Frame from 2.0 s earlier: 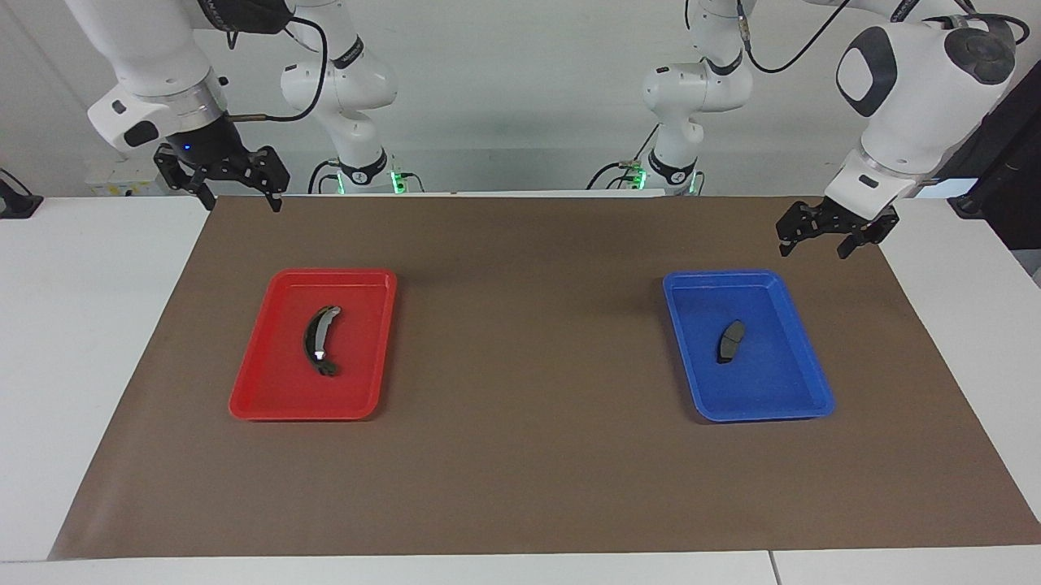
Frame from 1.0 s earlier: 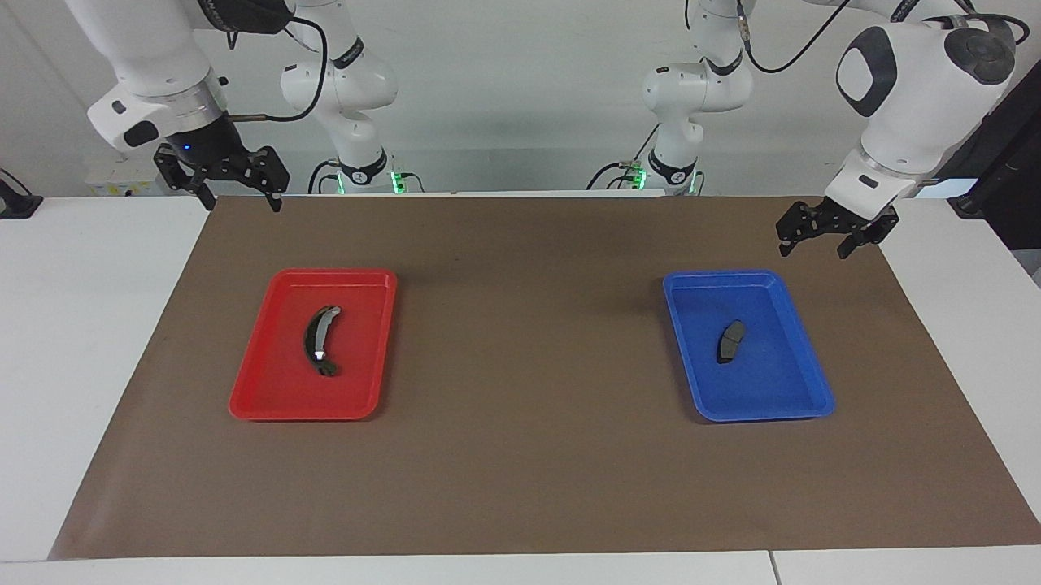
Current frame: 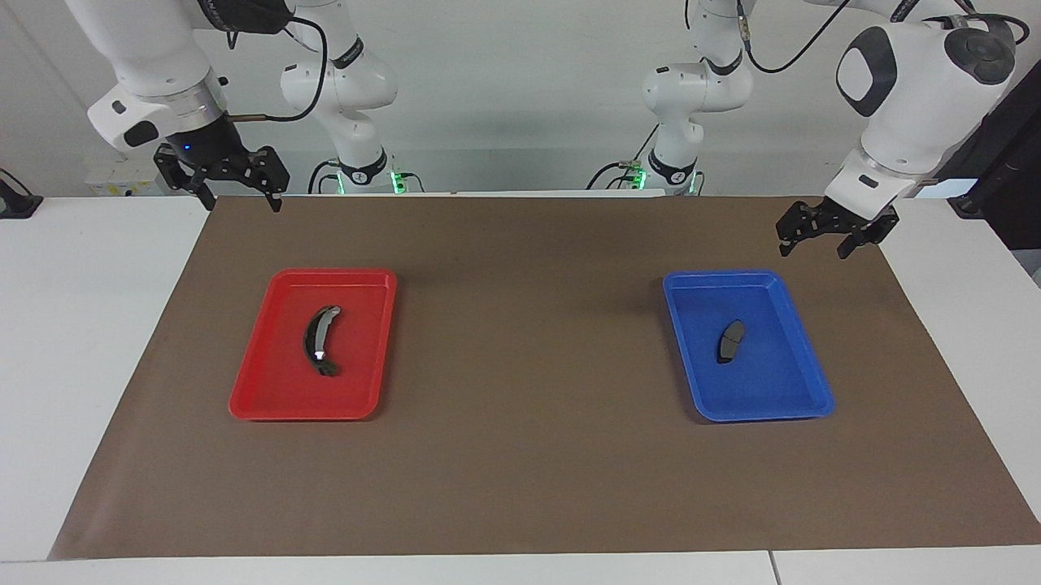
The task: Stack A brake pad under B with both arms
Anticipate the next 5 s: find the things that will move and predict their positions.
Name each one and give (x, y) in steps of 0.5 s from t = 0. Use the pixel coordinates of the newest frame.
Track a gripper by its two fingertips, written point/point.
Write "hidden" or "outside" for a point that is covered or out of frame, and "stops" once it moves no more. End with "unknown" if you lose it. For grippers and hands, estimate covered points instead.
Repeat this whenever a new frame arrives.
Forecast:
small dark brake pad: (732, 341) (732, 341) (732, 341) (732, 341) (732, 341) (732, 341) (732, 341) (732, 341) (732, 341) (739, 334) (642, 325)
robot's left gripper: (790, 250)/(845, 251) (792, 250)/(847, 251) (767, 274)/(820, 277) (733, 306)/(781, 310) (725, 324)/(772, 329) (724, 323)/(769, 335) (711, 326)/(753, 343) (714, 330)/(753, 348) (726, 338)/(743, 347) (741, 329)/(761, 338) (636, 318)/(656, 321)
robot's right gripper: (212, 205)/(274, 207) (212, 205)/(274, 207) (212, 205)/(274, 207) (212, 205)/(274, 207) (212, 205)/(274, 207) (212, 205)/(274, 207) (212, 205)/(274, 207) (212, 205)/(273, 207) (211, 205)/(272, 207) (210, 206)/(271, 209) (221, 247)/(278, 250)

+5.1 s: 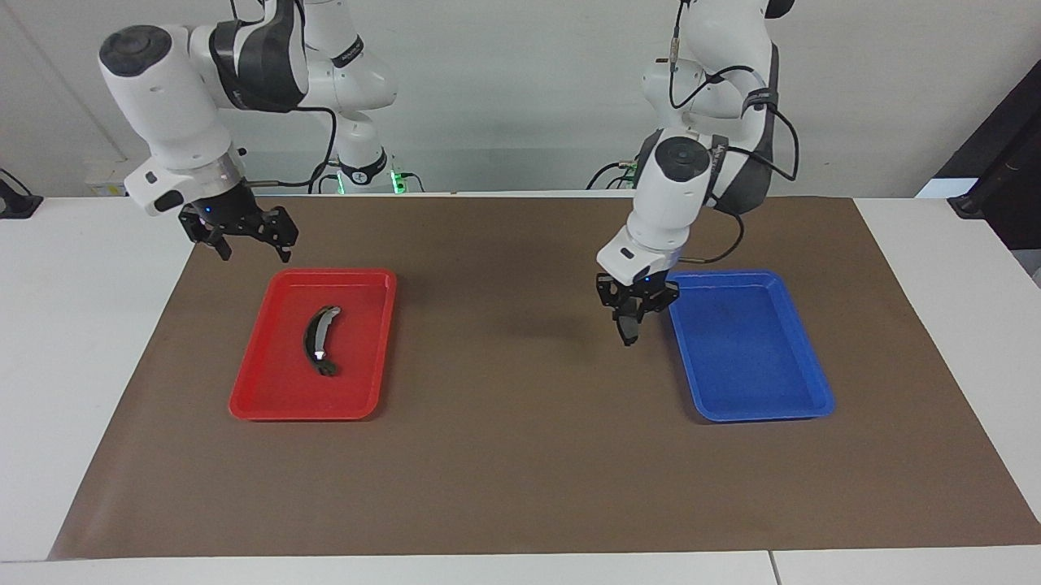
small dark brake pad: (628, 323) (563, 329) (544, 346) (543, 354) stops
curved brake shoe: (322, 340) (322, 340) (322, 340) (322, 340) (320, 339) (327, 336) (385, 334) (481, 356) (525, 362) (538, 359) (542, 358)
robot's left gripper: (621, 317)/(641, 320) (540, 323)/(558, 323) (533, 347)/(551, 347) (530, 352)/(551, 352) (541, 337)/(585, 334) (652, 295)/(701, 302) (758, 241)/(812, 253) (794, 214)/(852, 224) (797, 217)/(854, 227) (784, 216)/(839, 227) (781, 209)/(835, 220)
robot's right gripper: (228, 255)/(283, 257) (271, 316)/(319, 313) (282, 336)/(328, 333) (289, 341)/(333, 336) (304, 341)/(325, 339) (300, 336)/(321, 333) (365, 331)/(388, 328) (470, 352)/(492, 350) (512, 359)/(533, 357) (518, 360)/(538, 358) (523, 359)/(543, 357)

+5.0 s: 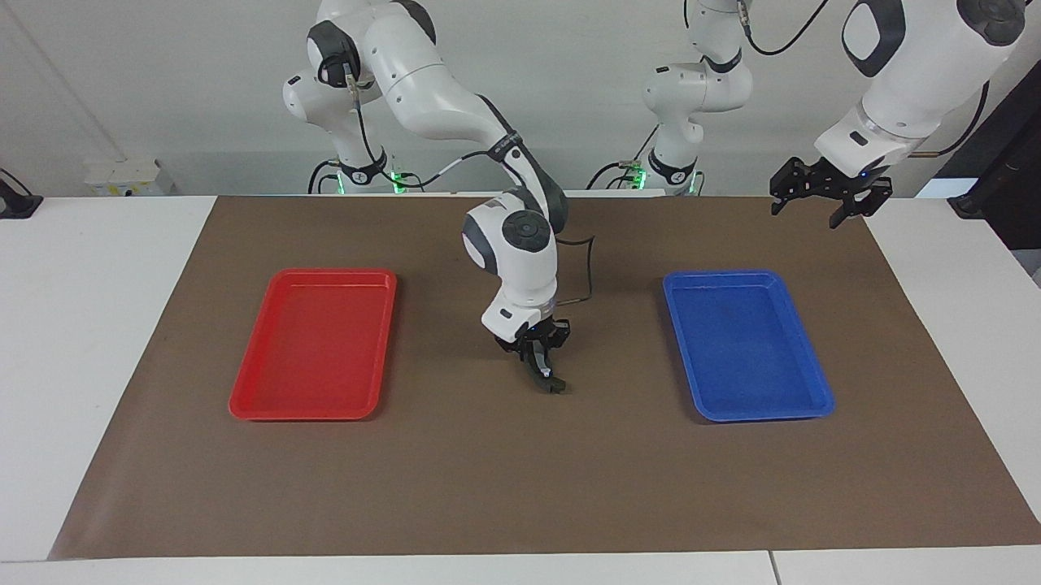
robot's right gripper: (523, 359)/(543, 357) (522, 359)/(542, 358) (522, 360)/(542, 358) (517, 359)/(537, 358) (517, 360)/(537, 358) (499, 360)/(539, 357) (452, 346)/(502, 347) (304, 296)/(358, 307) (210, 211)/(267, 220) (205, 204)/(261, 214) (204, 202)/(261, 211)

